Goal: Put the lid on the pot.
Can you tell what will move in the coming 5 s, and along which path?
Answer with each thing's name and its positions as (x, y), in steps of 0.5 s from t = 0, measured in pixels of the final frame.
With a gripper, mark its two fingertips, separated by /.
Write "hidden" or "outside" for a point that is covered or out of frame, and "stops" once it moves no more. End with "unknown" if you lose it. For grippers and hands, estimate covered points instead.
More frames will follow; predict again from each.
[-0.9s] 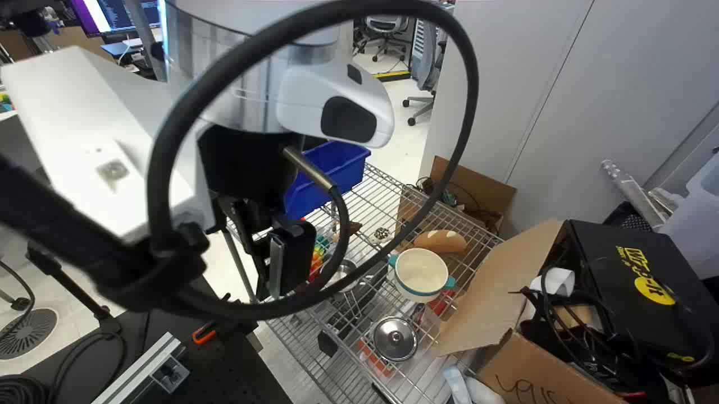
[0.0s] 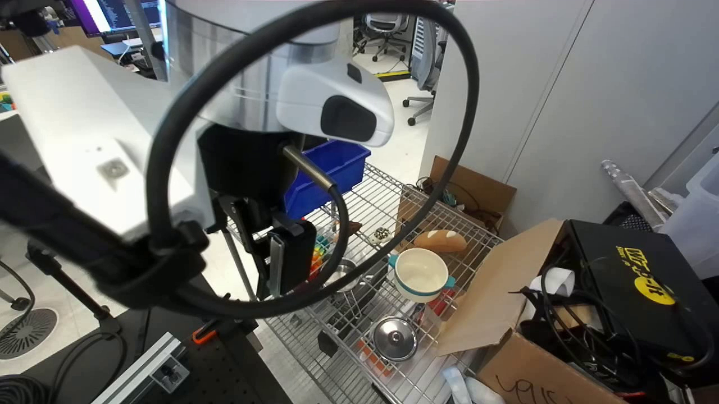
round steel pot lid: (394, 339) (394, 339) (394, 339) (394, 339) (394, 339) (394, 339) (400, 340) (404, 335) (396, 306) (353, 272) (331, 272)
gripper: (267, 293)/(219, 234) (310, 294)/(273, 246) (355, 314)/(328, 269) (387, 331)/(365, 288) (397, 346)/(380, 306) (403, 352)/(388, 314) (401, 349)/(392, 325) (400, 337)/(397, 329) (398, 307)/(394, 298) (354, 271)/(351, 264) (333, 274)/(330, 267)

